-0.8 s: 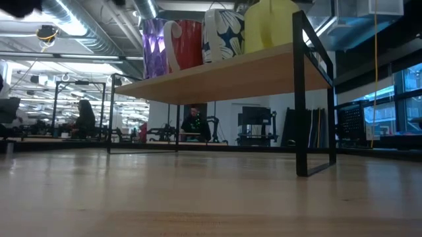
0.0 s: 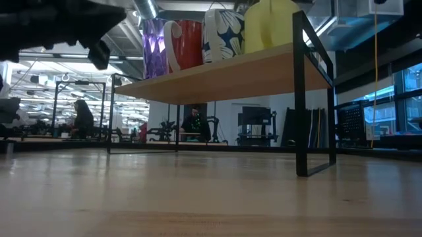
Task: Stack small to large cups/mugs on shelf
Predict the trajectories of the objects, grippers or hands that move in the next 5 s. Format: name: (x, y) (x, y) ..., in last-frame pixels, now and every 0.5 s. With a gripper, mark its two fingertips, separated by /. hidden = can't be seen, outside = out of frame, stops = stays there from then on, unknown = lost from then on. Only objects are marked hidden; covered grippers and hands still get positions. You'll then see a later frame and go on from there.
left gripper: (126, 13)/(103, 68) (124, 54)/(97, 91) (117, 89)/(93, 113) (108, 116)/(91, 130) (105, 124)/(92, 131) (103, 130)/(92, 131) stops
right gripper: outside (364, 24)/(368, 37) (357, 17)/(364, 48) (348, 12)/(358, 65) (346, 29)/(357, 73) (344, 43)/(357, 79) stops

